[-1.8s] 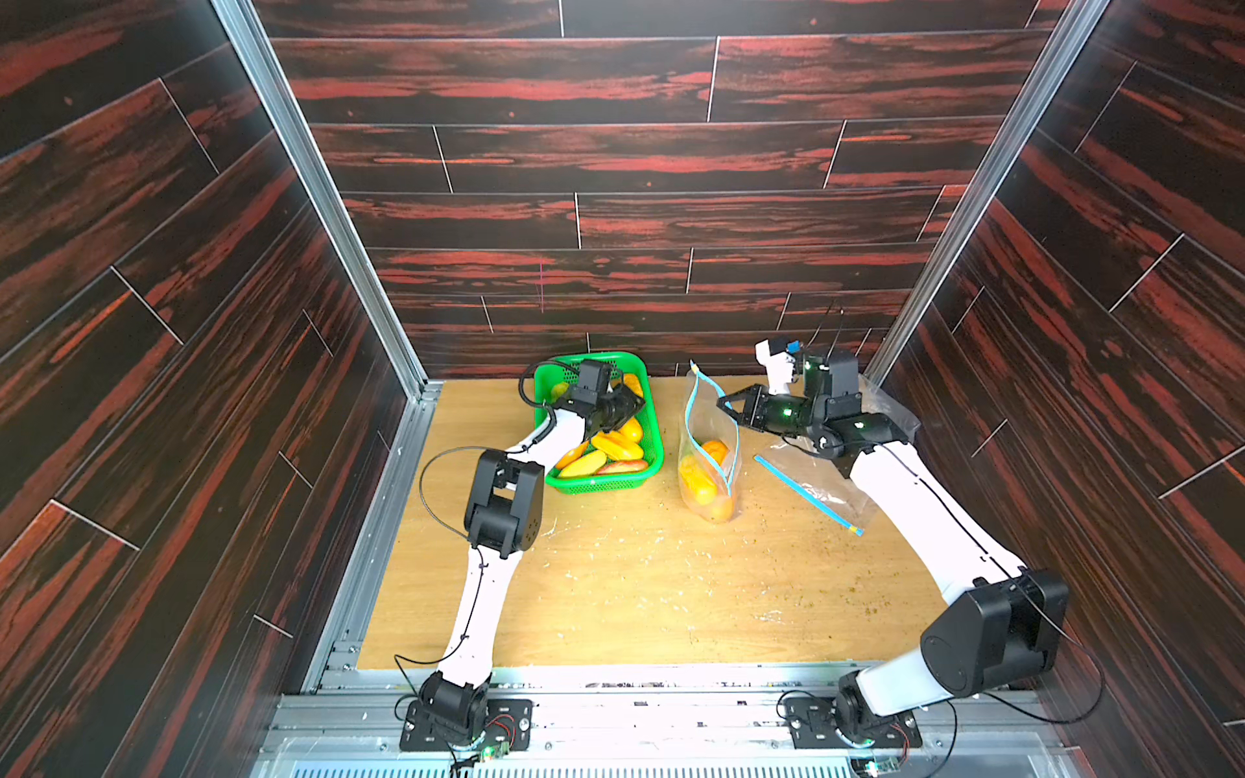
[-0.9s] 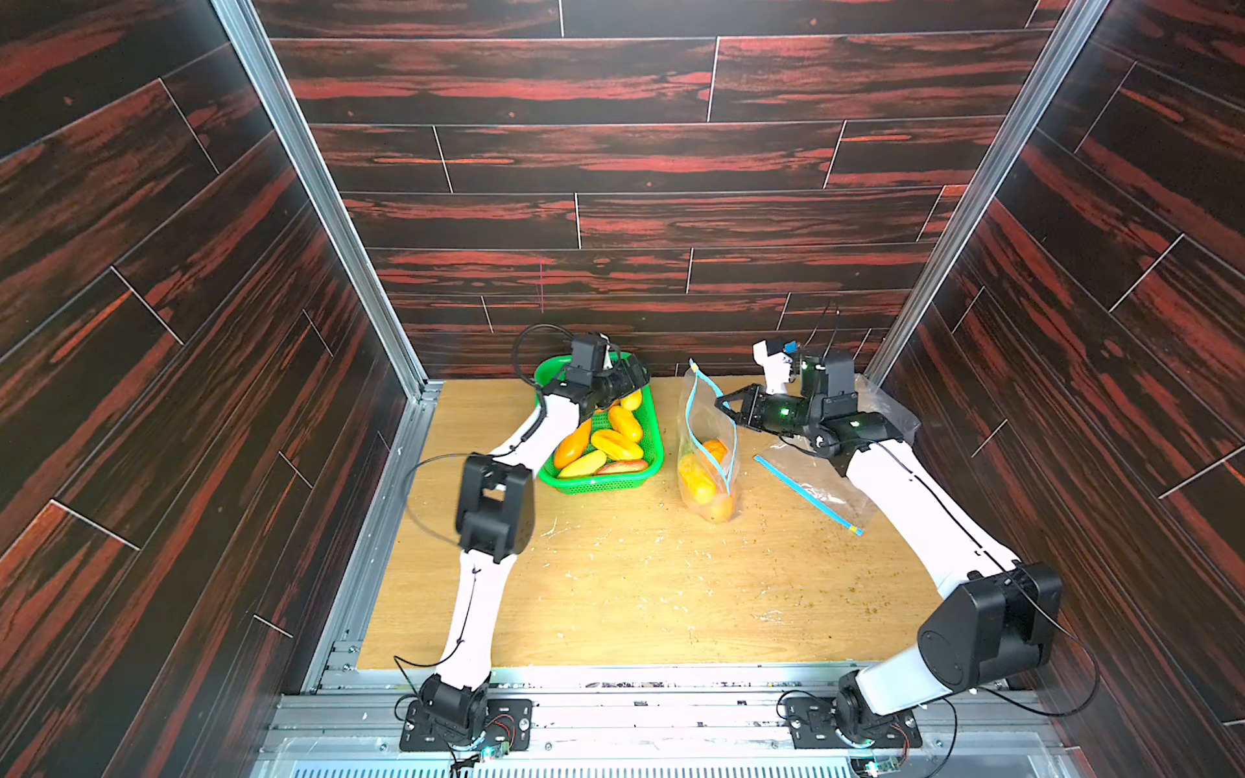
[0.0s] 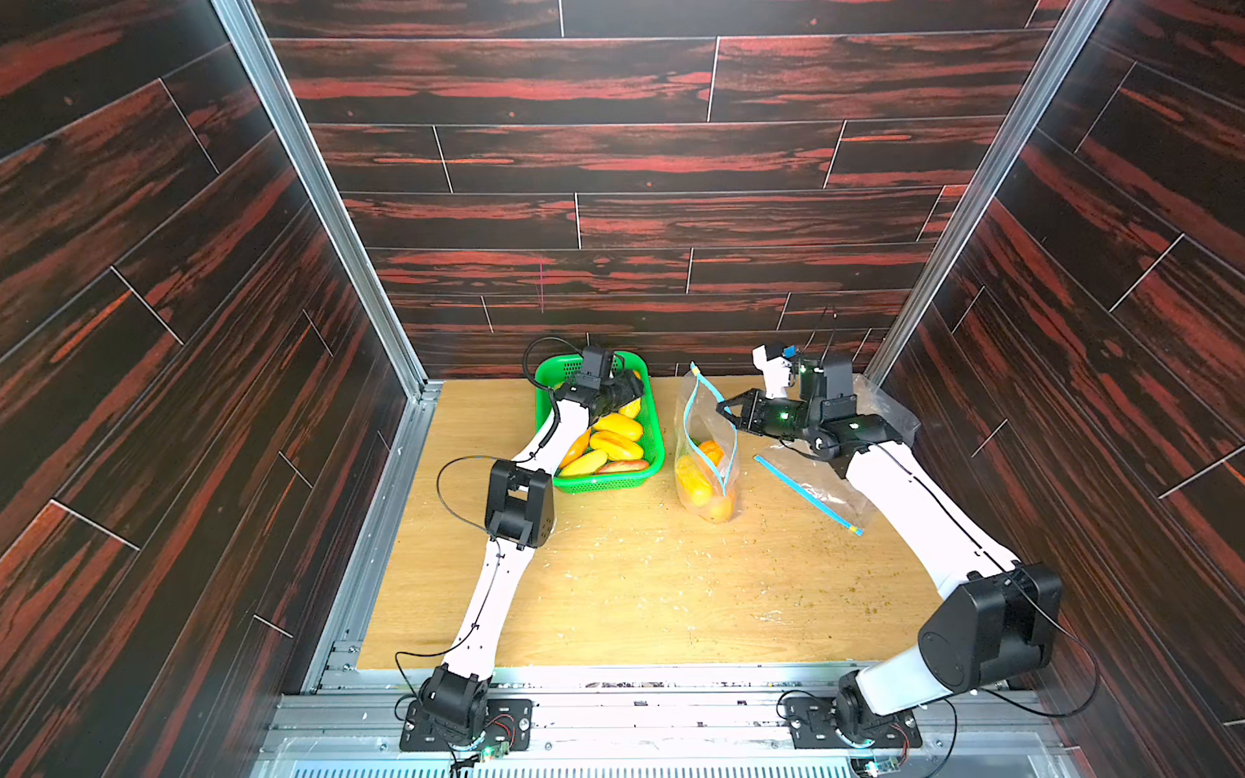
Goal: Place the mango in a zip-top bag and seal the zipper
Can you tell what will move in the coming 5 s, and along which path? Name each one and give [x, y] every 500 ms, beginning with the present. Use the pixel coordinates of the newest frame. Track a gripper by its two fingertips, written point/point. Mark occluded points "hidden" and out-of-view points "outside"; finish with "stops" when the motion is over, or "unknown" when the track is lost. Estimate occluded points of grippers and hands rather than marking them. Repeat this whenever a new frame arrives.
yellow mango: [619, 426] [624, 428] [624, 428] [626, 430] [626, 429] [626, 426] [626, 424] [626, 426] [626, 424] [597, 368] [608, 356]
robot's left gripper: [619, 398]/[642, 385] [627, 402]/[634, 398] [610, 405]/[640, 405] [612, 417]/[640, 433] [612, 413]/[638, 435] [611, 415]/[624, 425] [603, 410]/[630, 429] [613, 411]/[640, 433] [615, 418]/[630, 427] [592, 359]/[612, 361] [600, 383]/[615, 377]

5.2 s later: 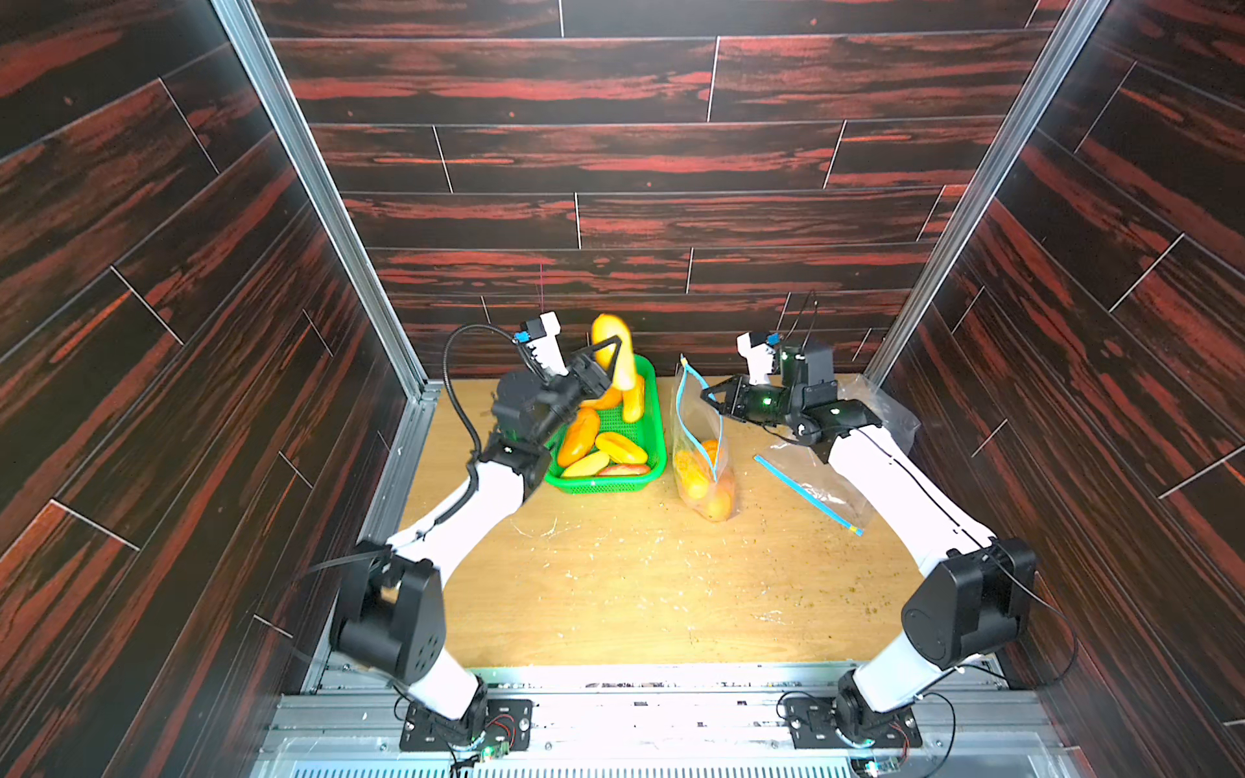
yellow mango: [613, 352] [685, 377] [692, 401] [703, 435] [716, 442] [716, 443] [712, 443] [713, 442] [712, 445] [711, 451] [713, 455]
yellow mango: [621, 449] [621, 449] [621, 449] [621, 449] [621, 449] [621, 449] [621, 449] [619, 438] [647, 417] [696, 404] [704, 428]
orange mango: [710, 461] [714, 473] [710, 480] [712, 484] [719, 492] stops
robot's left gripper: [608, 345]/[622, 341] [680, 364]/[694, 370] [689, 388]/[707, 396] [661, 388]/[698, 401] [586, 374]/[622, 366] [599, 444]/[629, 426] [605, 453]/[632, 434] [611, 446]/[627, 436] [617, 376]/[634, 367] [689, 390]/[710, 399] [694, 394]/[728, 413]
robot's right gripper: [703, 394]/[703, 394] [700, 389]/[700, 389] [706, 380]/[706, 380] [716, 379]/[716, 379] [743, 389]/[743, 389] [740, 396]/[740, 396] [738, 401]/[738, 401] [737, 403]/[737, 403] [725, 398]/[725, 398] stops

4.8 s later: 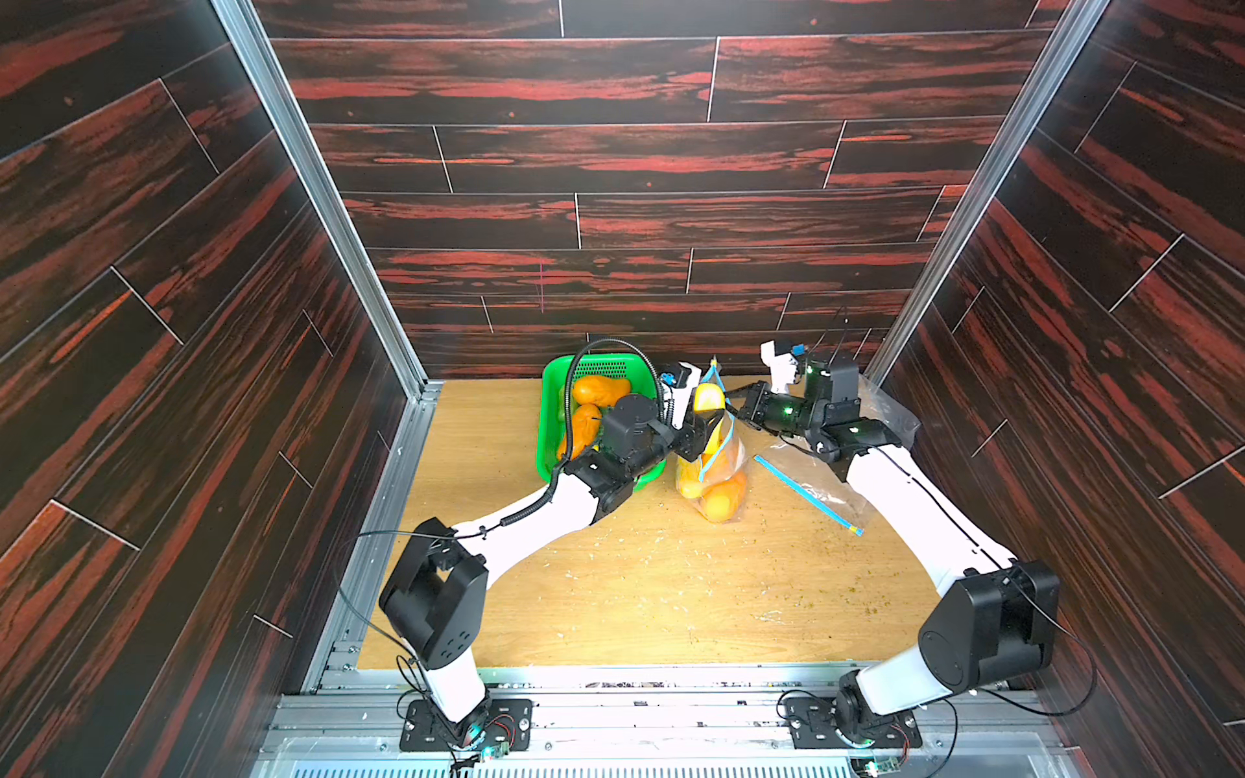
yellow mango: [712, 453] [714, 457] [714, 460] [722, 473] [725, 480] [727, 479] [727, 479] [735, 467] [740, 467] [743, 469] [749, 473]
yellow mango: [708, 414] [698, 447] [687, 454] [683, 466] [683, 470] [685, 468] [690, 468] [714, 455] [726, 443] stops
yellow mango: [691, 475] [693, 478] [698, 488] [709, 501] [707, 504] [710, 505] [713, 504] [720, 493] [703, 502] stops
green-yellow mango: [708, 496] [708, 498] hidden hidden hidden hidden [695, 503] [696, 500] [711, 519] stops
robot's left gripper: [701, 400]/[721, 411] [678, 399]/[722, 417] [586, 363]/[633, 369] [629, 403]/[669, 427] [678, 405]/[702, 439] [688, 416]/[694, 427] [685, 427]/[685, 427] [704, 438]/[704, 438] [688, 430]/[704, 442] [636, 432]/[674, 455] [668, 448]/[698, 474]
robot's right gripper: [718, 398]/[718, 398] [719, 392]/[719, 392] [717, 383]/[717, 383] [721, 424]/[721, 424] [717, 437]/[717, 437] [726, 430]/[726, 430] [729, 414]/[729, 414] [719, 372]/[720, 372] [736, 382]/[747, 377] [734, 393]/[746, 389] [734, 393]/[746, 389]

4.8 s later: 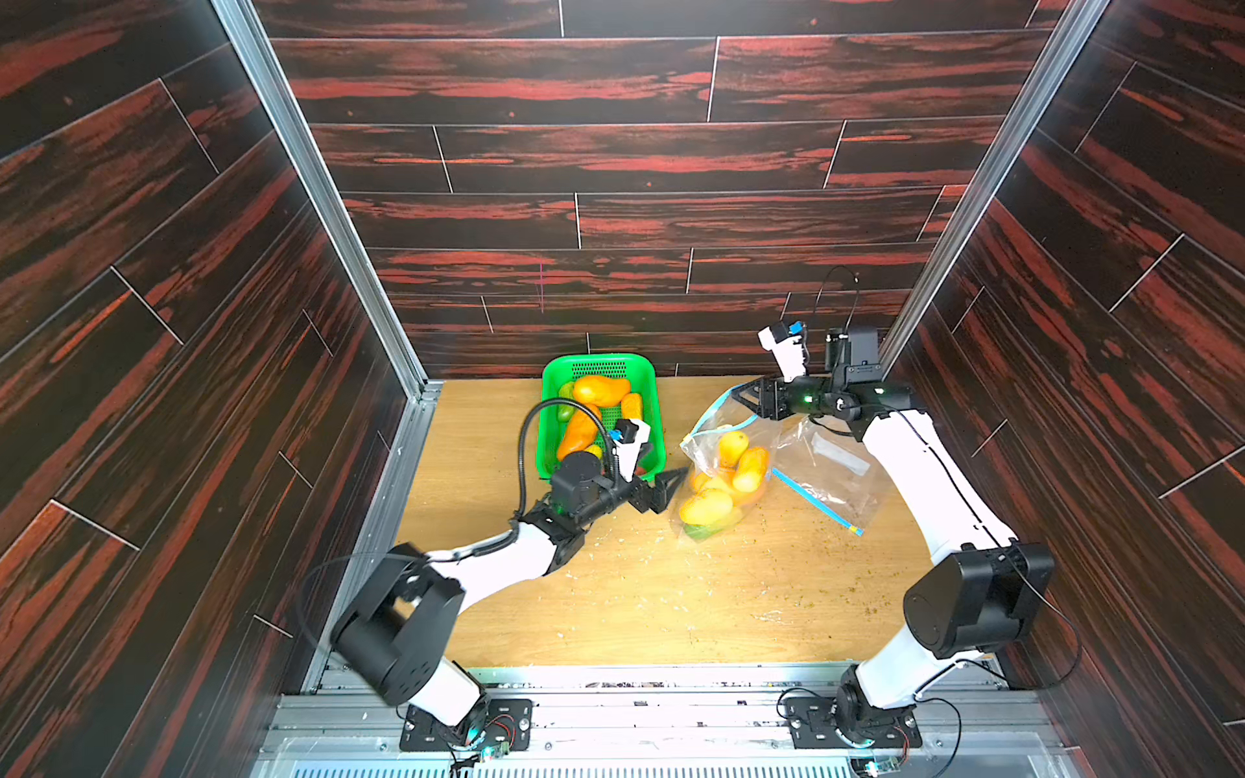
yellow mango: [706, 508] [706, 508] [703, 505] [698, 502] [696, 502] [696, 502] [696, 503] [696, 505] [695, 505] [690, 503] [679, 501]
robot's left gripper: [654, 447]/[687, 471] [679, 435]/[706, 461] [693, 438]/[696, 442] [701, 408]/[709, 419] [692, 420]/[712, 448] [703, 435]/[703, 435] [704, 442]/[704, 442] [705, 452]/[705, 452] [705, 451]/[705, 451] [702, 446]/[702, 446] [683, 439]/[683, 439]
robot's right gripper: [734, 393]/[746, 389] [733, 397]/[745, 393] [735, 399]/[747, 394] [737, 396]/[747, 388] [735, 398]/[745, 389] [720, 414]/[729, 396] [705, 429]/[704, 405] [695, 446]/[693, 431] [693, 443]/[692, 435] [697, 439]/[697, 438] [752, 424]/[752, 423]

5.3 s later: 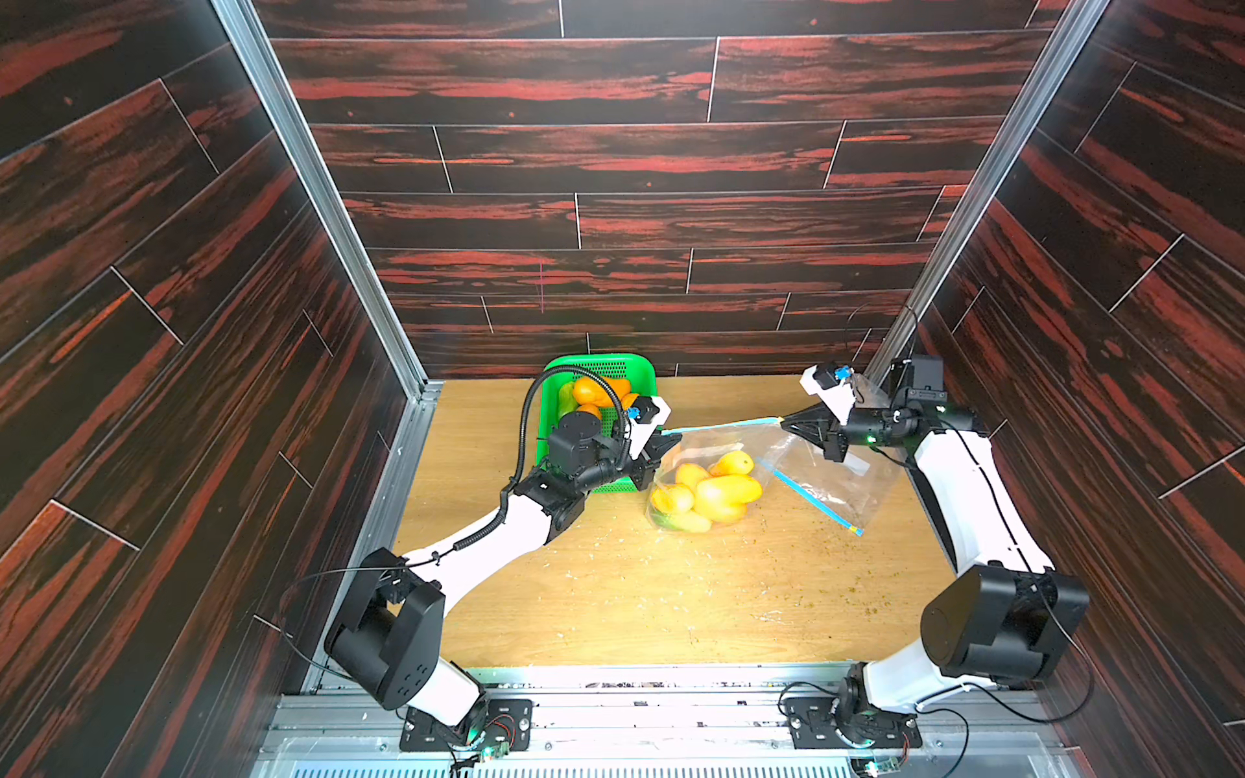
clear zip-top bag with blue zipper: [714, 473] [718, 469] [667, 428] [528, 421] [424, 414] [464, 405] [488, 404] [493, 412] stops
clear zip-top bag with blue zipper: [837, 461] [837, 461] [837, 461] [837, 461] [837, 461] [837, 461] [837, 461] [835, 455] [831, 448] [826, 443] [807, 432]
yellow mango: [729, 490] [729, 486] [677, 457] [532, 440] [426, 423] [473, 406] [497, 399] stops
yellow mango: [731, 467] [731, 463] [685, 438] hidden hidden [480, 399] stops
yellow mango: [673, 500] [675, 498] [616, 463] [490, 450] [400, 440] [456, 444] [477, 445] [482, 456] stops
orange mango: [720, 506] [720, 502] [667, 482] hidden hidden [500, 420] [503, 420] stops
green-yellow mango: [683, 521] [685, 519] [622, 496] hidden hidden [500, 457] stops
robot's left gripper: [679, 436]/[679, 436] [679, 433]/[679, 433] [647, 364]/[647, 364] [423, 348]/[423, 348] [439, 376]/[439, 376] [445, 361]/[445, 361] [456, 352]/[478, 343] [441, 389]/[480, 365] [428, 408]/[462, 376] [448, 401]/[474, 371] [544, 387]/[566, 370]
robot's right gripper: [784, 423]/[785, 423] [803, 418]/[805, 415] [816, 381]/[841, 362] [769, 430]/[808, 429] [785, 509]/[826, 505] [794, 501]/[830, 497] [800, 501]/[831, 495] [804, 498]/[816, 496] [804, 491]/[804, 491] [794, 465]/[794, 465] [766, 441]/[766, 441]

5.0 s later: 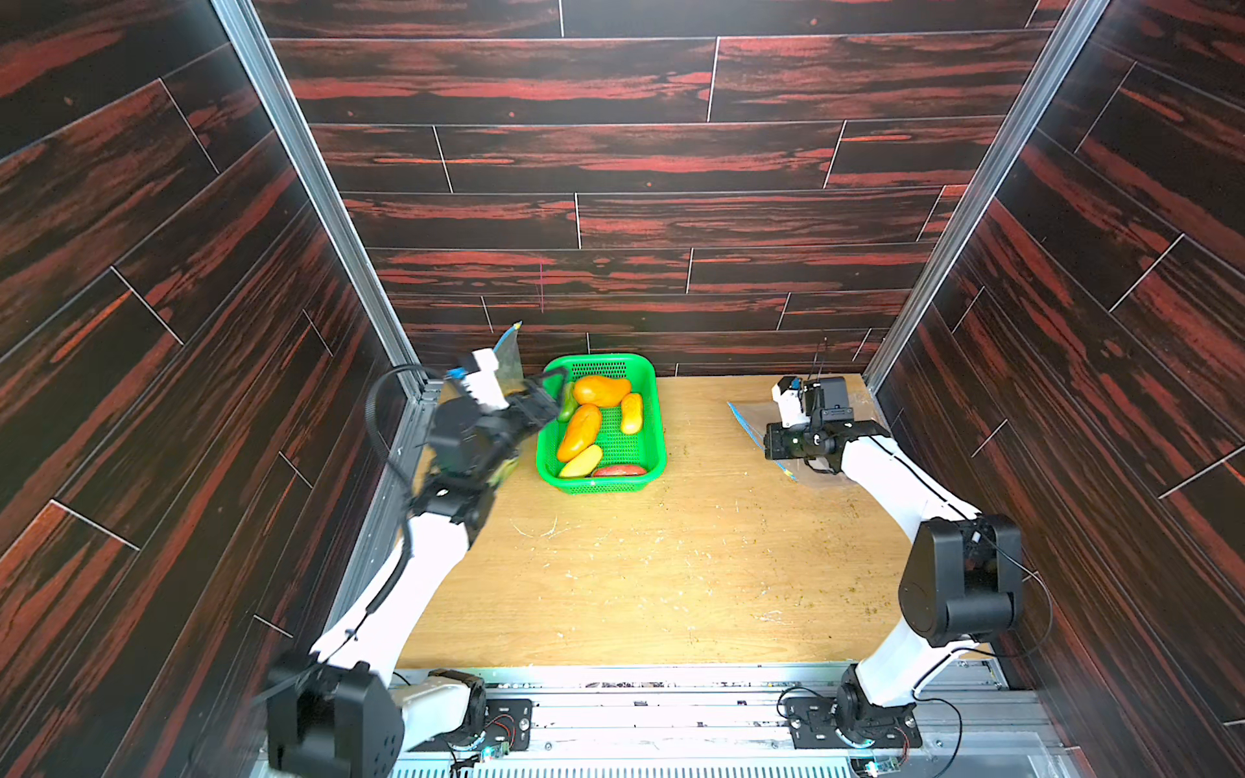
clear zip-top bag with blue zipper: [807, 432] [798, 434] [786, 467] [786, 463] [786, 463] [786, 463] [786, 463] [787, 463] [790, 456] [783, 431] [768, 420]
robot's left gripper: [543, 387]/[566, 370] [666, 405]/[687, 394] [711, 432]/[728, 422] [679, 436]/[697, 424] [676, 423]/[692, 410] [674, 422]/[690, 409] [675, 423]/[690, 411] [676, 426]/[691, 414] [676, 426]/[691, 413] [683, 431]/[699, 419] [694, 437]/[712, 426]
robot's right gripper: [766, 441]/[766, 441] [756, 430]/[756, 430] [751, 429]/[751, 429] [726, 473]/[753, 472] [727, 480]/[746, 479] [729, 480]/[741, 479] [724, 481]/[739, 478] [728, 478]/[731, 477] [738, 476]/[738, 476] [737, 428]/[737, 428] [727, 413]/[727, 413]

